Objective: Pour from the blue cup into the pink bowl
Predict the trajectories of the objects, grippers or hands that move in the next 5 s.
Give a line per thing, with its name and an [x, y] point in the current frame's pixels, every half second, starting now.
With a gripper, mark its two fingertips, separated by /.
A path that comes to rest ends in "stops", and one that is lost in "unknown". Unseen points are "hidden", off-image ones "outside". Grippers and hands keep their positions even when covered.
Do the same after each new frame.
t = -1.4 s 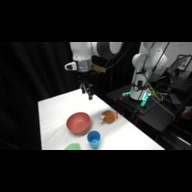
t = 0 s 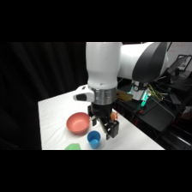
blue cup: [94, 140] [94, 140] [94, 140] [95, 141] [95, 141] [88, 130] [82, 120] [80, 115] [83, 115] [81, 114] [82, 118]
gripper: [94, 124]/[108, 138] [94, 134]/[107, 148] [97, 140]/[109, 153] [102, 146]/[105, 149] [99, 145]/[100, 146] [94, 127]/[95, 128] [83, 113]/[84, 113] [80, 110]/[81, 110] [86, 109]/[86, 108] [82, 109]/[83, 109] [81, 111]/[82, 111]

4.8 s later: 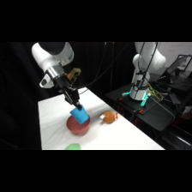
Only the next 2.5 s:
blue cup: [80, 114] [86, 123] [91, 132] [93, 137] stops
gripper: [80, 109]/[81, 109] [88, 119]/[89, 119] [101, 132]/[102, 133] [95, 140]/[95, 140] [93, 140]/[94, 141] [92, 133]/[95, 141]

